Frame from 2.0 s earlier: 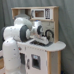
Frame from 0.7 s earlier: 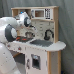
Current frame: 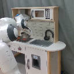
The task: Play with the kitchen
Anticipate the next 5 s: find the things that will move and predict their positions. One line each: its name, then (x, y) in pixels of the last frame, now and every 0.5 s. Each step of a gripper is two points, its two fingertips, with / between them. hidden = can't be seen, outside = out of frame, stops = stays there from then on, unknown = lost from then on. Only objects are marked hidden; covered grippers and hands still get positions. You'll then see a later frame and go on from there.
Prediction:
small silver pot: (24, 35) (23, 35) (22, 35) hidden hidden hidden hidden hidden hidden hidden hidden
white robot gripper: (23, 34)/(28, 37) (22, 34)/(26, 37) (21, 34)/(25, 37) (20, 34)/(24, 37) (19, 34)/(23, 37) (18, 34)/(22, 37) (17, 34)/(22, 37) (17, 34)/(21, 37) (16, 34)/(20, 37) stops

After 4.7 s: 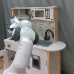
white robot gripper: (16, 34)/(20, 36) (16, 34)/(20, 36) (16, 34)/(20, 37) (16, 34)/(20, 37) (15, 33)/(20, 36) (14, 32)/(19, 34) (11, 30)/(16, 32) (8, 29)/(13, 32) (5, 29)/(10, 32) (1, 29)/(6, 31) outside

